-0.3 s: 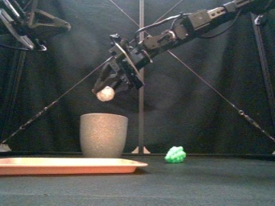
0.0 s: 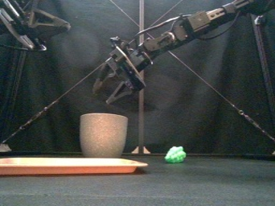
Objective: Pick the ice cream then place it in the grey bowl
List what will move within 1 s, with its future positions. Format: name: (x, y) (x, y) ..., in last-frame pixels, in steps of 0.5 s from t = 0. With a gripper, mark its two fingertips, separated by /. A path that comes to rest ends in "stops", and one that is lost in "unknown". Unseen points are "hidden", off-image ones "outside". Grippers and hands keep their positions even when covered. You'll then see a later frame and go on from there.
right gripper: (94, 92)/(107, 102) (114, 60)/(123, 74) (171, 9)/(166, 32)

